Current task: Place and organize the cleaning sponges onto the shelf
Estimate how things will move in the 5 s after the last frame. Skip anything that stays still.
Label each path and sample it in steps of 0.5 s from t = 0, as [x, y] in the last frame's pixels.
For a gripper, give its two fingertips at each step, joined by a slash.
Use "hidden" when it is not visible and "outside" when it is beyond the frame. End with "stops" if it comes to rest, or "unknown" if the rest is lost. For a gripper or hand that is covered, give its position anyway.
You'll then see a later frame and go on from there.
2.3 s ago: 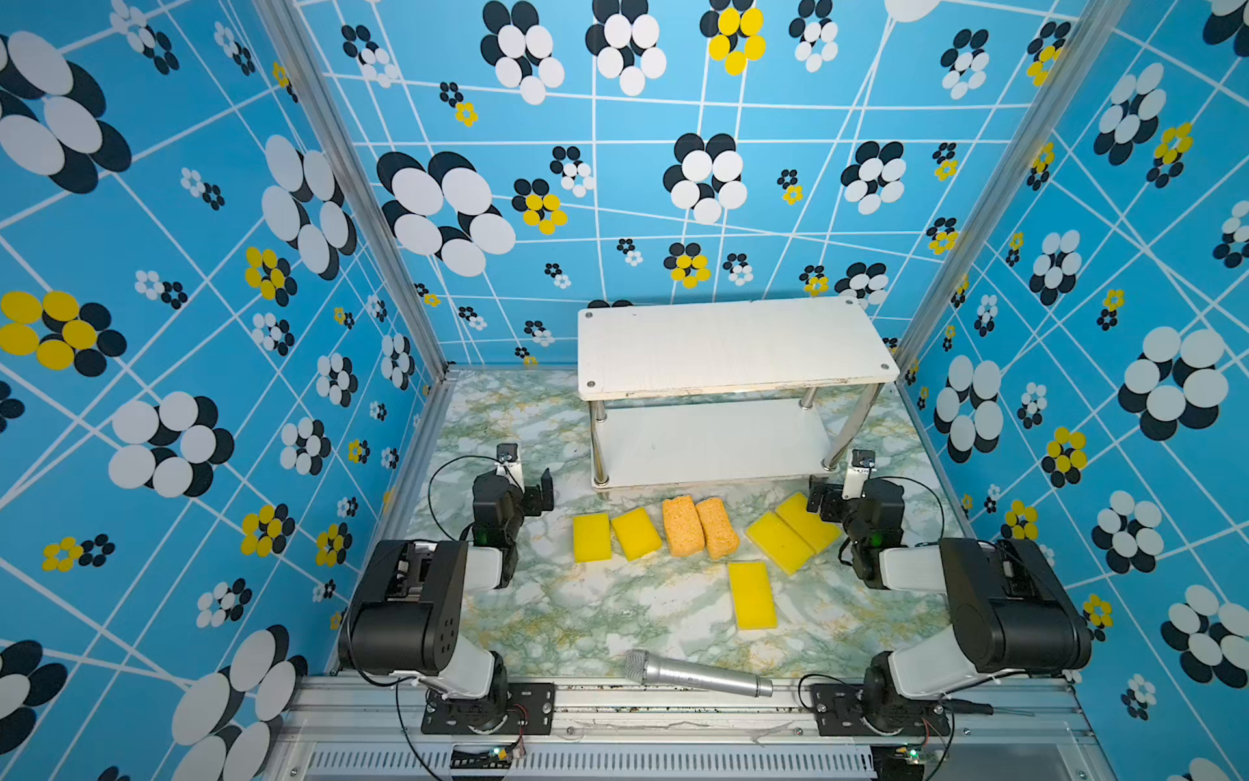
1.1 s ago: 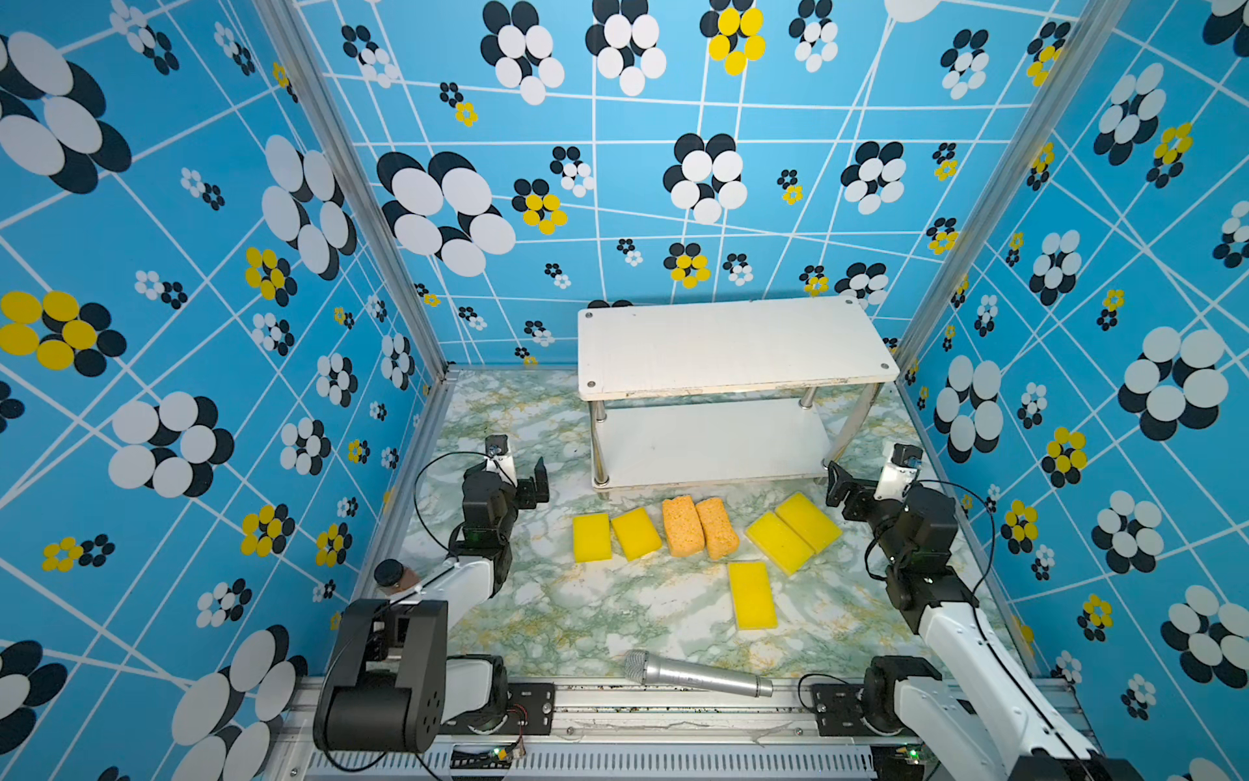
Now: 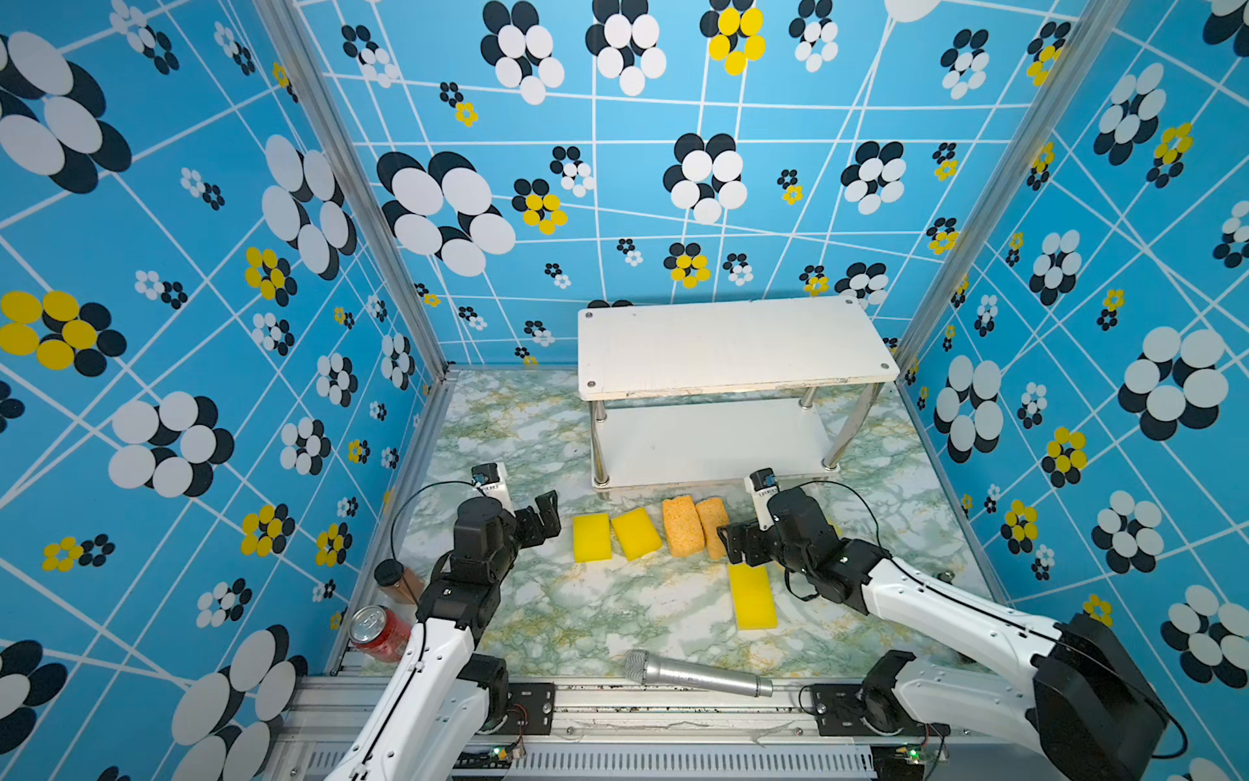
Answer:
orange sponge: [716, 527] [716, 527] [716, 527] [716, 527] [715, 526] [715, 522] [730, 514] [755, 502] [795, 479] [795, 461] [790, 445]
robot's right gripper: [719, 530]/[759, 519] [710, 540]/[748, 527] [706, 539]/[742, 527] [707, 543]/[737, 532] [705, 537]/[728, 529] [707, 538]/[728, 531] [715, 534]/[735, 528] [747, 522]/[767, 517] [790, 501]/[811, 500] [786, 478]/[807, 478] [780, 458]/[799, 458]

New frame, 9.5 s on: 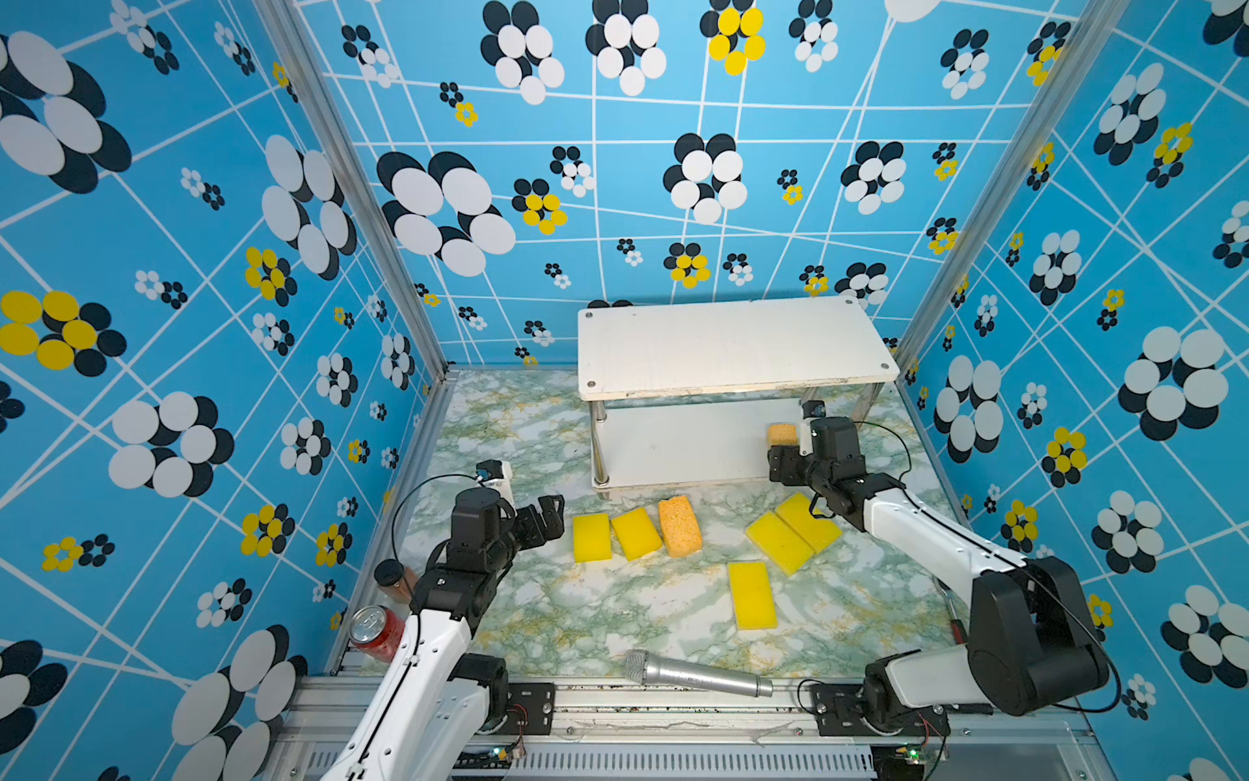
orange sponge: [679, 525] [679, 525] [679, 525] [679, 525] [679, 525] [679, 525] [677, 525] [676, 525] [675, 525] [676, 524] [702, 503]
robot's right gripper: [769, 454]/[810, 454] [773, 477]/[813, 475] [739, 521]/[775, 514] [686, 543]/[722, 531] [663, 541]/[698, 528] [661, 538]/[695, 526] [661, 536]/[698, 523] [663, 539]/[699, 526] [665, 546]/[699, 533] [668, 543]/[692, 534] [681, 529]/[707, 521]

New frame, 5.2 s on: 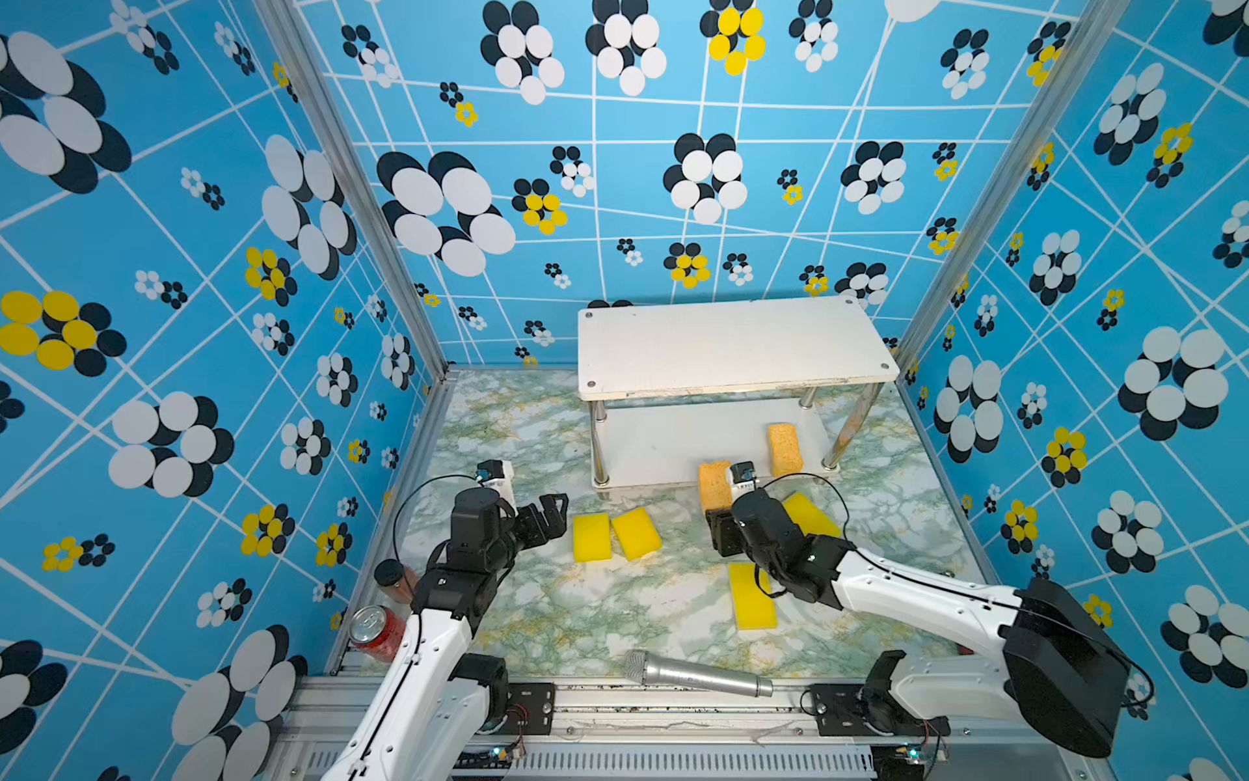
orange sponge: [718, 490] [745, 466] [748, 456] stops
robot's right gripper: [707, 514]/[734, 508] [745, 489]/[773, 486] [739, 473]/[766, 471] [733, 471]/[760, 469] [731, 465]/[757, 463] [730, 467]/[756, 464] [729, 466]/[757, 464] [726, 467]/[760, 464] [730, 463]/[768, 459] [735, 471]/[777, 465] [688, 527]/[728, 510]

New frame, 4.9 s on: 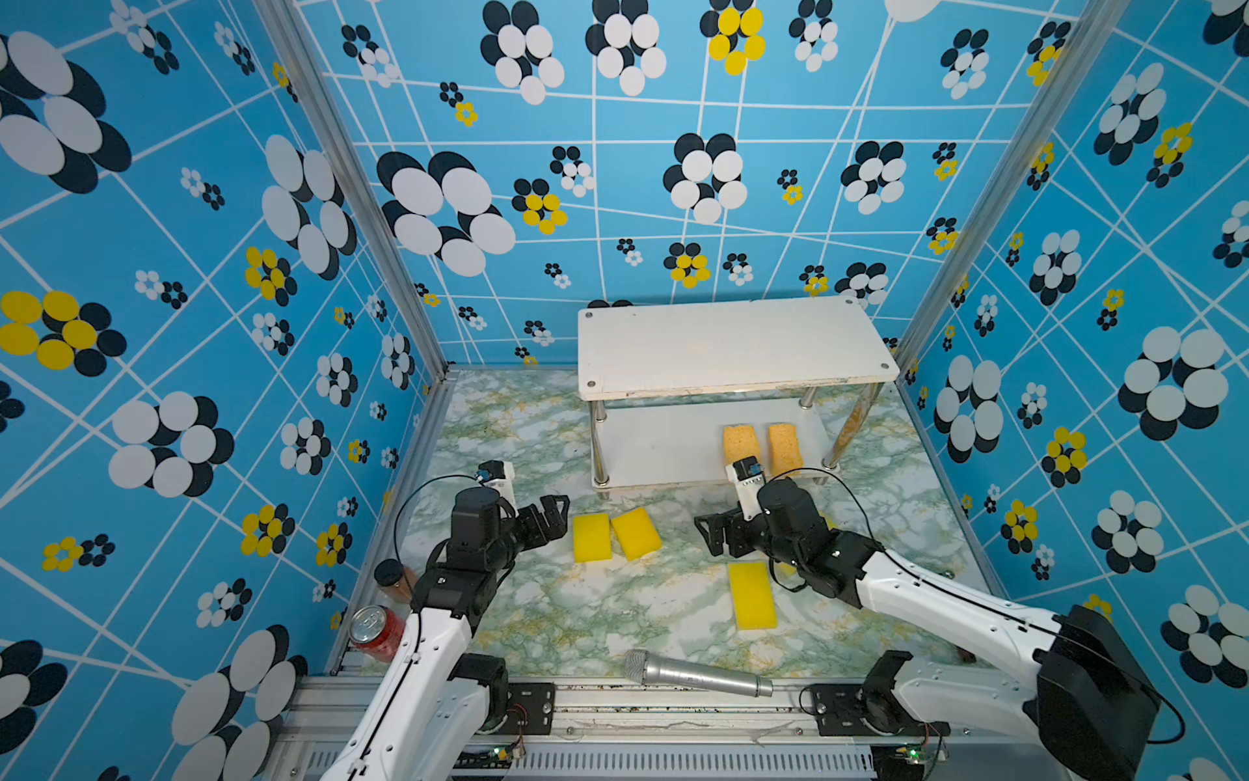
yellow sponge: [636, 533] [636, 533] [636, 533] [636, 533] [636, 533] [637, 533] [637, 533] [638, 533] [649, 518] [672, 492] [688, 469]
robot's right gripper: [696, 521]/[737, 506] [644, 543]/[683, 522] [618, 548]/[657, 524] [618, 555]/[657, 531] [620, 555]/[656, 532] [623, 552]/[654, 532] [630, 547]/[646, 537] [634, 544]/[645, 538] [641, 533]/[652, 526] [670, 505]/[682, 500] [691, 476]/[702, 473]

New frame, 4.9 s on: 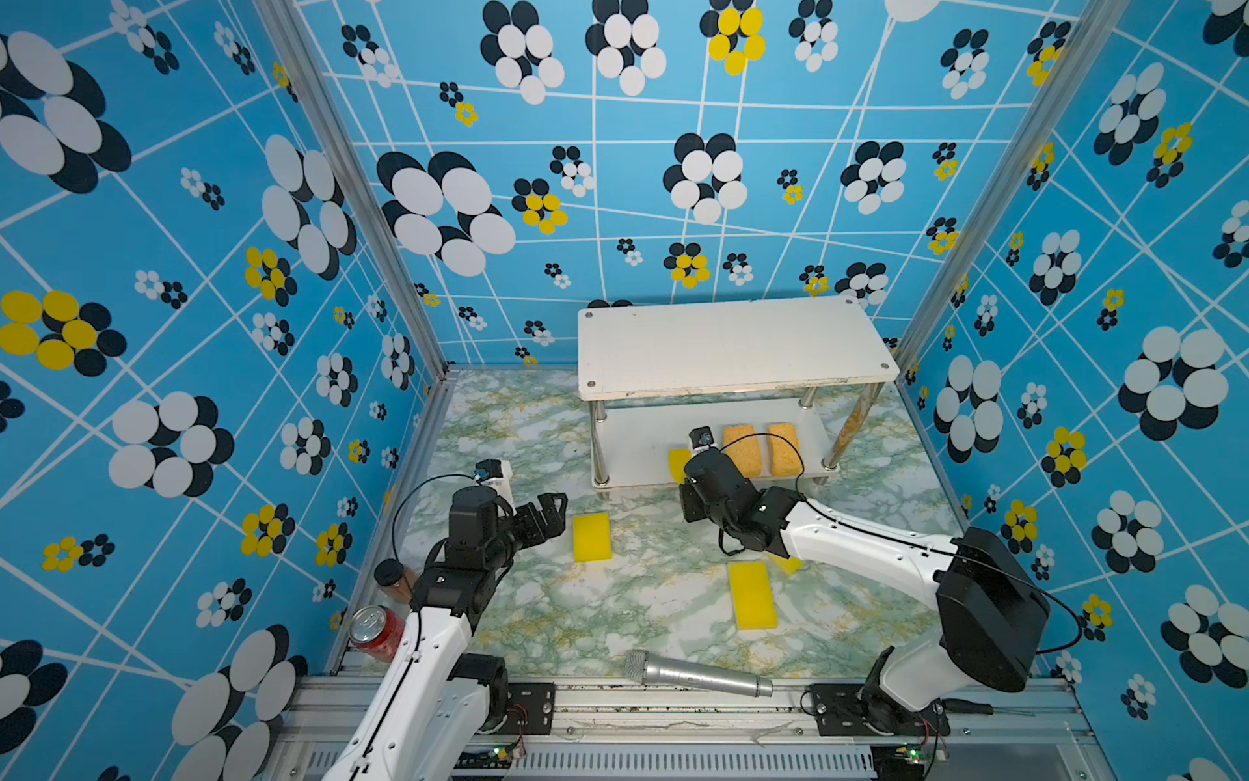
robot's right gripper: [686, 482]/[698, 479] [689, 468]/[701, 466] [688, 463]/[701, 461] [689, 466]/[702, 464] [691, 470]/[704, 468] [692, 466]/[706, 465] stops

